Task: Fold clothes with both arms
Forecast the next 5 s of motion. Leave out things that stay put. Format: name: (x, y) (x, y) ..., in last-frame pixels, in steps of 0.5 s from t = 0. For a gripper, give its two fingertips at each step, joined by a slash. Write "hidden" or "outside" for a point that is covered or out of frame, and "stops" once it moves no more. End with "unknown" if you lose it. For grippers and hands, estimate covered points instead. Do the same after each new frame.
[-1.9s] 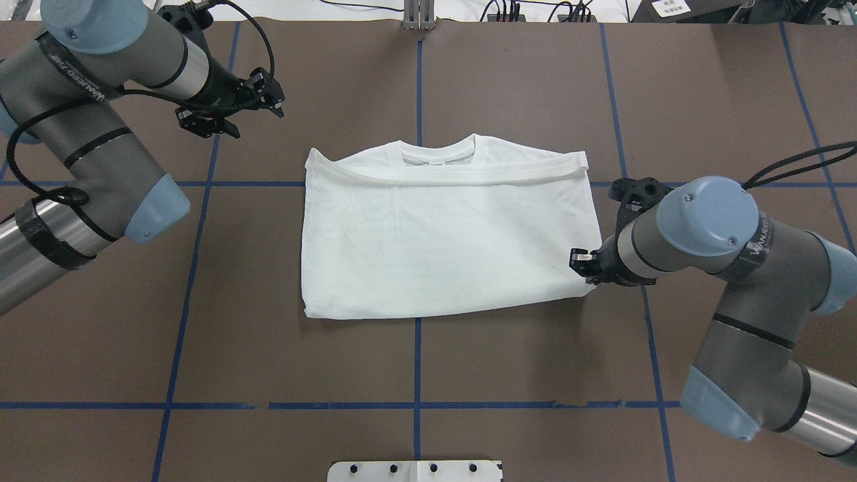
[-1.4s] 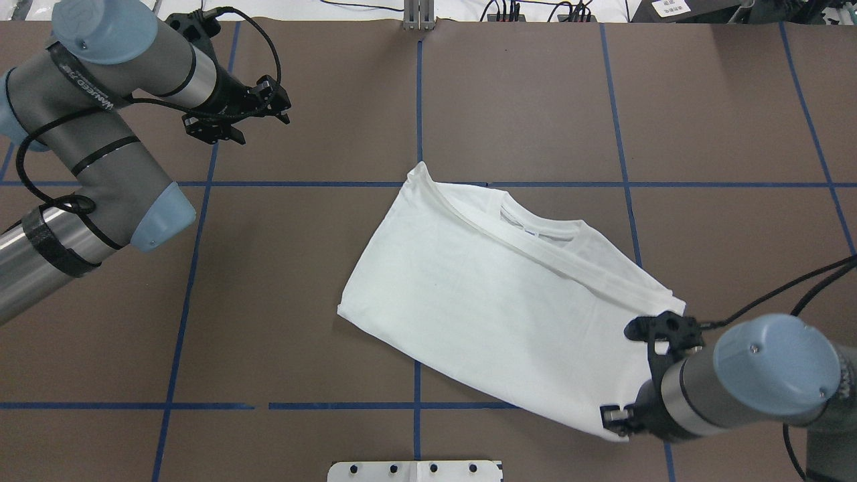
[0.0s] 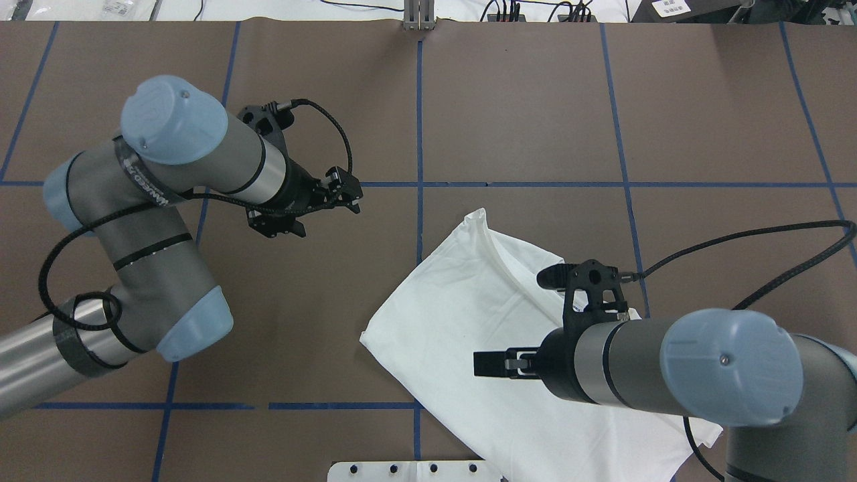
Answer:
white T-shirt: (533, 367) (533, 367) (533, 367) (531, 363) (528, 357) (521, 348) (462, 293) (429, 254) (419, 230) (412, 213) (412, 213)
robot's left gripper: (306, 231)/(355, 210) (345, 331)/(392, 303) (353, 344)/(398, 318) (358, 357)/(399, 334) (375, 346)/(387, 339) (367, 298)/(369, 297) (327, 223)/(329, 222) (328, 143)/(330, 142) (348, 97)/(350, 96) (321, 75)/(339, 66) (250, 84)/(292, 66)
robot's right gripper: (481, 365)/(540, 363) (481, 300)/(540, 305) (488, 286)/(547, 292) (492, 278)/(550, 286) (492, 278)/(551, 285) (494, 274)/(553, 282) (495, 269)/(554, 277) (489, 265)/(547, 274) (488, 265)/(547, 273) (494, 259)/(551, 268) (474, 248)/(529, 253)

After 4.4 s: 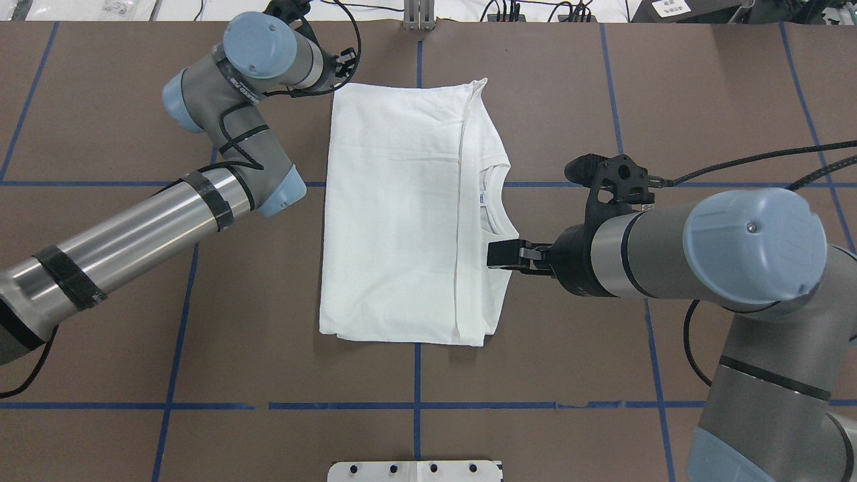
robot's left gripper: (333, 83)/(344, 77) (265, 76)/(307, 58) (208, 105)/(255, 88) (200, 118)/(249, 101) (200, 122)/(250, 105) (201, 124)/(250, 108) (208, 134)/(257, 118) (218, 147)/(266, 133) (223, 151)/(271, 136) (290, 238)/(336, 215) (328, 328)/(371, 303)
robot's right gripper: (492, 261)/(550, 270) (478, 249)/(534, 256) (453, 247)/(506, 244) (438, 267)/(488, 258) (441, 279)/(489, 267) (456, 284)/(503, 271) (479, 284)/(525, 268) (521, 281)/(568, 263) (532, 263)/(582, 244) (502, 259)/(558, 246) (484, 262)/(541, 254)

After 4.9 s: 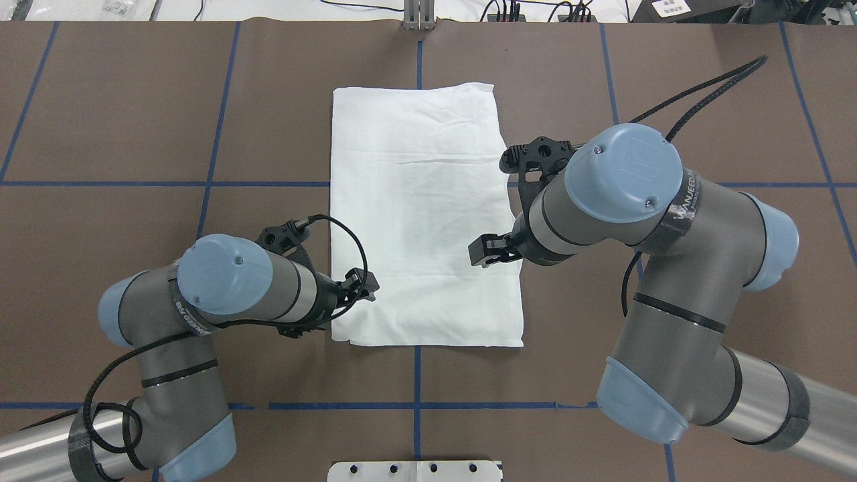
robot's left gripper: (326, 320)/(370, 294) (336, 351)/(375, 328) (331, 347)/(366, 326) (326, 347)/(364, 324) (328, 341)/(366, 318) (330, 339)/(367, 317) (341, 332)/(361, 320) (347, 325)/(358, 318) (358, 322)/(360, 320) stops
robot's right gripper: (486, 261)/(542, 253) (482, 262)/(539, 255) (482, 262)/(539, 255) (484, 262)/(540, 255) (486, 262)/(542, 255) (486, 262)/(543, 256) (487, 262)/(543, 255) (487, 262)/(543, 255) (482, 269)/(539, 267) (469, 291)/(523, 306) (474, 298)/(523, 323)

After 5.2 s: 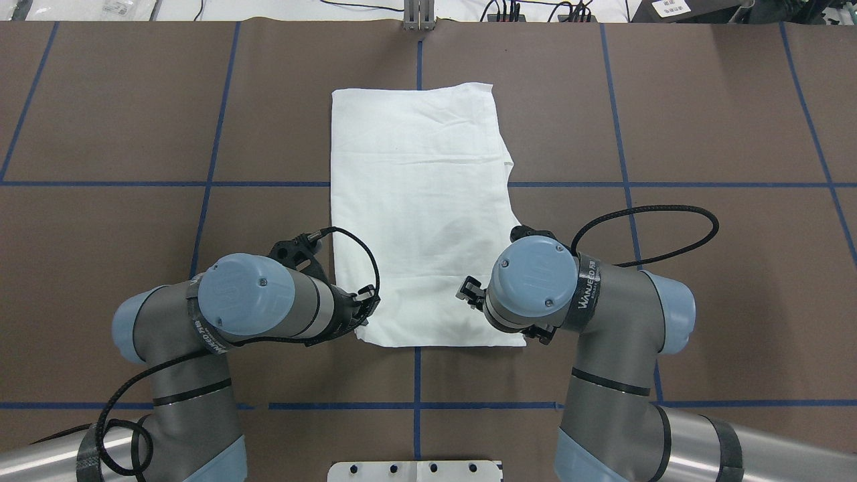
white T-shirt: (423, 217) (423, 217) (423, 217) (423, 217) (423, 217) (423, 217) (426, 218) (426, 219) (427, 233) (424, 281) (411, 305)
robot's left gripper: (360, 321)/(363, 319) (361, 320)/(364, 318) (360, 316)/(363, 314) (359, 313)/(362, 311) (359, 313)/(361, 311) (359, 312)/(361, 311) (358, 312)/(361, 310) (358, 312)/(361, 310) (361, 322)/(364, 321) (337, 410)/(340, 409) (345, 387)/(348, 385)
robot's right gripper: (477, 304)/(524, 330) (482, 322)/(529, 346) (483, 329)/(530, 352) (483, 335)/(530, 358) (482, 335)/(527, 356) (486, 337)/(517, 352) (492, 342)/(498, 345) (484, 337)/(486, 337) (479, 349)/(480, 350) (481, 419)/(482, 420) (460, 375)/(462, 376)

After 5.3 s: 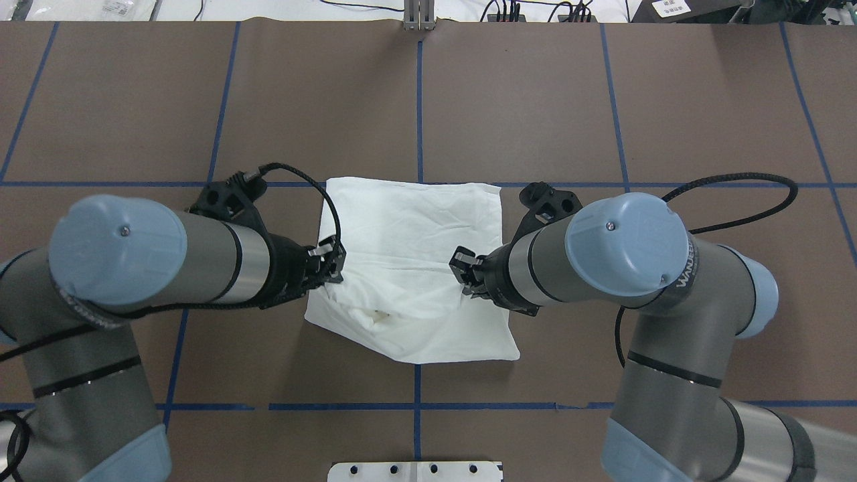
white T-shirt: (414, 272) (410, 253) (406, 235) (408, 228) (410, 221) stops
robot's left gripper: (334, 275)/(337, 273) (340, 199)/(343, 197) (336, 178)/(338, 176) (334, 157)/(338, 153) (276, 126)/(305, 98) (211, 107)/(250, 78) (198, 107)/(238, 78) stops
robot's right gripper: (467, 288)/(469, 289) (453, 207)/(454, 208) (455, 172)/(456, 173) (451, 162)/(454, 165) (444, 136)/(474, 162) (429, 144)/(475, 171) (440, 167)/(485, 181) (448, 187)/(491, 200) (462, 194)/(483, 200) (467, 189)/(486, 195) (465, 187)/(487, 193)

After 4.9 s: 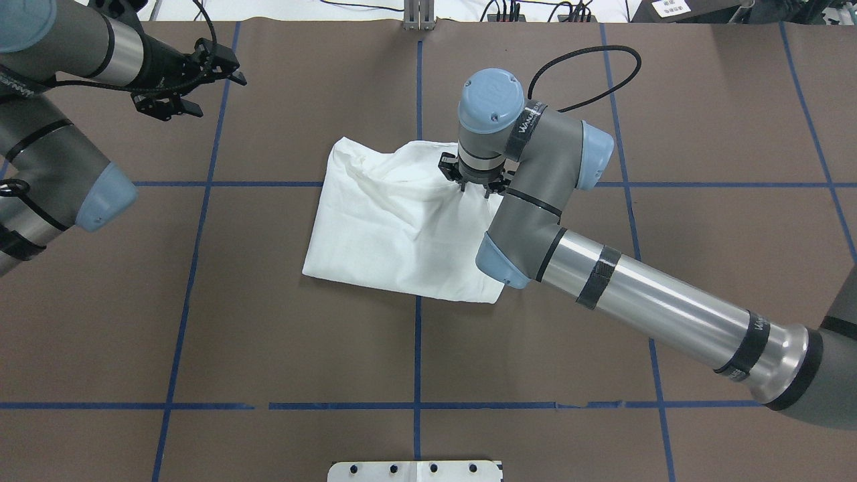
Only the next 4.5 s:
white T-shirt: (410, 221) (410, 220) (413, 218) (420, 213) (439, 204) (447, 204) stops
robot's left gripper: (202, 110)/(242, 81) (202, 110)/(242, 82) (202, 110)/(242, 81) (204, 109)/(244, 81) (205, 109)/(245, 80) (204, 109)/(244, 81) (166, 122)/(209, 99) (7, 126)/(59, 126) outside outside
robot's right gripper: (465, 187)/(487, 194) (467, 186)/(486, 191) (476, 184)/(478, 184) (484, 163)/(486, 164) (513, 168)/(514, 169) (516, 160)/(525, 163) (568, 102)/(612, 113) (750, 71)/(801, 73) outside outside

